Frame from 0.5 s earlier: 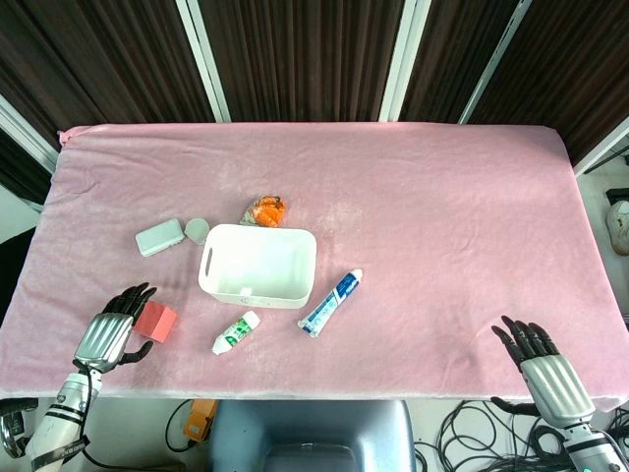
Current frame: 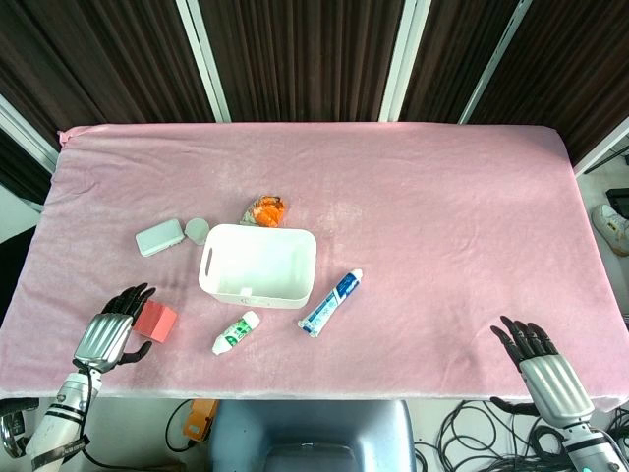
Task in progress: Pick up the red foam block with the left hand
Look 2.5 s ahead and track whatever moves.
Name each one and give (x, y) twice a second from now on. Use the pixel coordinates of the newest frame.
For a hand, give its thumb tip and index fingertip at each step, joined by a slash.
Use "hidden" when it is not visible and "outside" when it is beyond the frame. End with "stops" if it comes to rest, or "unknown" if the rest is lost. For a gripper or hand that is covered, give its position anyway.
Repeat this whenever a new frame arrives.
red foam block: (154, 321) (154, 321) (151, 313) (168, 269) (239, 255) (285, 272)
left robot hand: (150, 342)/(154, 289) (152, 339)/(156, 287) (149, 331)/(153, 290) (165, 291)/(171, 245) (235, 276)/(240, 220) (224, 281)/(227, 224)

